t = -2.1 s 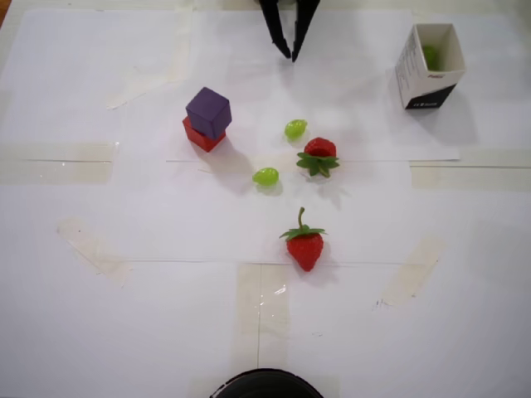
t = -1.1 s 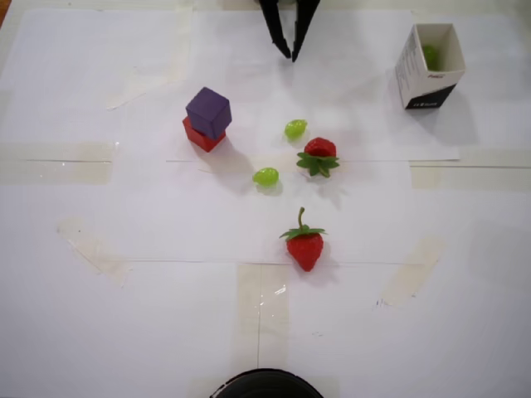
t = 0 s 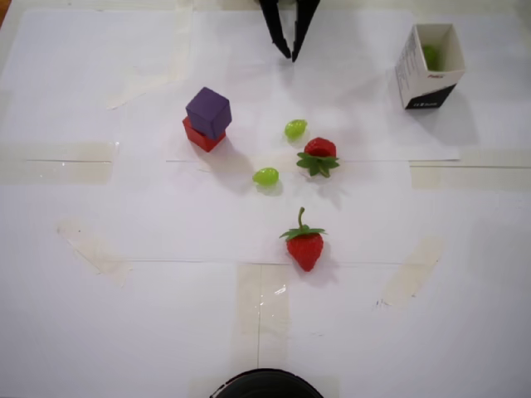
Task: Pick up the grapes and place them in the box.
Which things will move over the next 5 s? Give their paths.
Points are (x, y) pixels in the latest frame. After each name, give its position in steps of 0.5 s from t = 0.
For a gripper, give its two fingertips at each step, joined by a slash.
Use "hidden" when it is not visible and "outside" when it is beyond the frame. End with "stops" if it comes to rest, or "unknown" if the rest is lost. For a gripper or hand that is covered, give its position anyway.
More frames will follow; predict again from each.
black robot gripper: (289, 57)/(294, 61) (289, 56)/(294, 60) (290, 54)/(294, 57) (288, 69)/(297, 72) (277, 115)/(309, 110) (270, 127)/(313, 124) (279, 133)/(315, 128) (282, 131)/(313, 127) (282, 134)/(313, 130) (287, 136)/(313, 132) (287, 136)/(311, 133)

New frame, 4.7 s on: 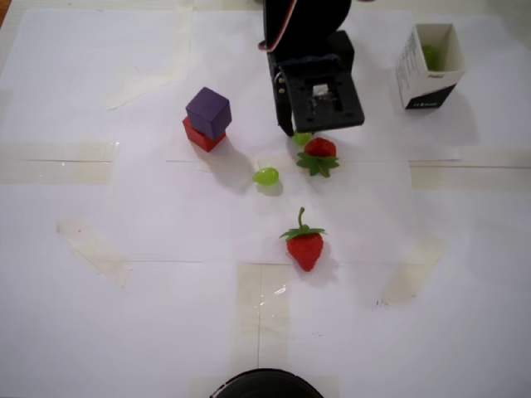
green grape: (301, 136) (300, 136) (293, 136) (295, 135) (300, 104) (330, 66) (442, 17) (447, 49) (433, 68) stops
black robot gripper: (290, 135)/(313, 132) (285, 137)/(309, 133) (280, 148)/(317, 141) (283, 141)/(310, 138) (291, 108)/(311, 106) (323, 69)/(337, 67) (435, 22)/(449, 15) (443, 47)/(471, 28) (390, 83)/(438, 58) (300, 138)/(353, 120) (240, 181)/(289, 168)

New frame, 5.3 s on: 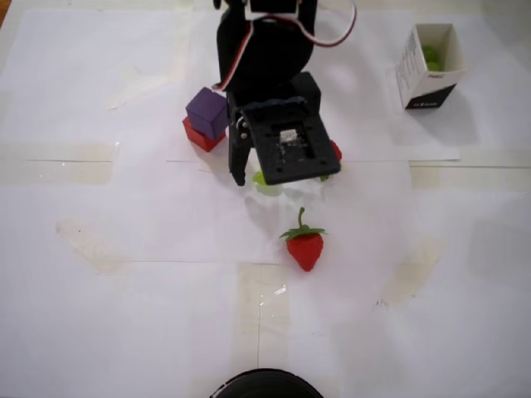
green grape: (265, 177) hidden hidden hidden hidden hidden (359, 53) (386, 41) (430, 22) (445, 23) (441, 45)
black robot gripper: (241, 184)/(288, 172) (245, 171)/(285, 165) (239, 181)/(285, 172) (249, 180)/(287, 172) (259, 178)/(290, 172) (254, 155)/(277, 152) (308, 93)/(331, 88) (374, 52)/(396, 44) (420, 33)/(439, 21) (435, 33)/(455, 19) (426, 55)/(461, 32)

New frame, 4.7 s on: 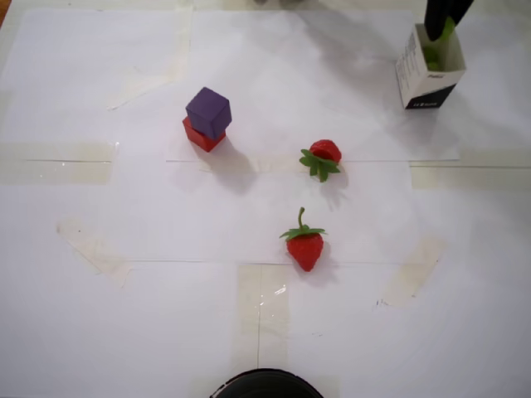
green grape: (444, 28) (440, 56) (434, 54) (432, 52) stops
black robot gripper: (433, 39)/(454, 24) (421, 66)/(466, 37) (421, 67)/(470, 36) (358, 66)/(387, 51) (295, 65)/(304, 66) (286, 61)/(291, 65) (290, 57)/(295, 60) stops

